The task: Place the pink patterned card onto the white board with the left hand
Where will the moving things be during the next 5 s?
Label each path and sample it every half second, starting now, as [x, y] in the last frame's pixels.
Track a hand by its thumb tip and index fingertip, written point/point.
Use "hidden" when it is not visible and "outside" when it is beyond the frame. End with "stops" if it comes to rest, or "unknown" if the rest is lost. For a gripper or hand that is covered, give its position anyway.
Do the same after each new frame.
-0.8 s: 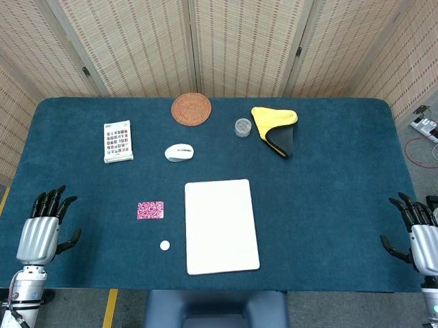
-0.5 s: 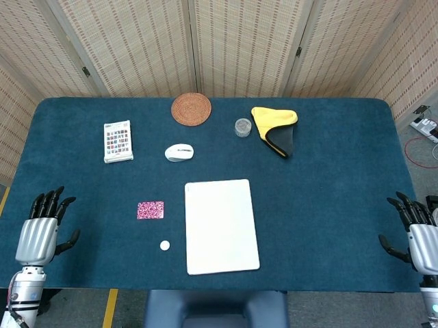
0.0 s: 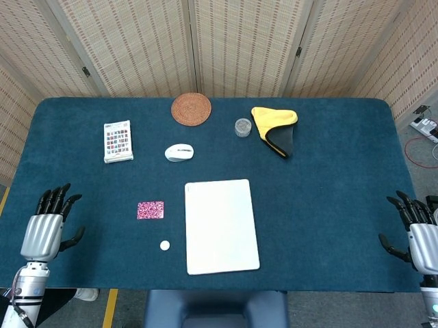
pink patterned card: [151, 210] [151, 210] [151, 210] [151, 210] [151, 210] [150, 211] [154, 211] [175, 214] [203, 217] [207, 216] [207, 216]
left robot hand: [83, 227]/[81, 195] [110, 222]/[115, 192] [129, 220]/[136, 194] [144, 223]/[149, 196] [150, 222]/[155, 197] [150, 221]/[155, 198] [153, 221]/[158, 197] [173, 222]/[181, 199] [198, 224]/[210, 201] [198, 225]/[212, 201] [180, 241]/[194, 221]
right robot hand: [380, 234]/[387, 197] [382, 233]/[390, 197] [383, 233]/[391, 197] [384, 234]/[393, 197] [386, 235]/[395, 198] [388, 235]/[397, 199] [388, 235]/[397, 198] [390, 236]/[399, 199] [394, 236]/[403, 200] [392, 236]/[402, 199] [388, 235]/[397, 198]

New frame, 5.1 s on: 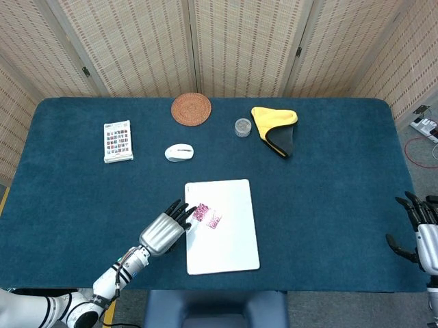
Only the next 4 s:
small white round magnet: hidden hidden [165, 245] [165, 245] [169, 242] [180, 233] [195, 224] [205, 217] [208, 216]
left robot hand: [176, 244]/[190, 225] [171, 250]/[183, 234] [166, 251]/[177, 234] [163, 250]/[174, 233] [167, 246]/[179, 230] [178, 237]/[189, 220] [192, 229]/[204, 210] [203, 222]/[215, 203] [206, 219]/[220, 194]

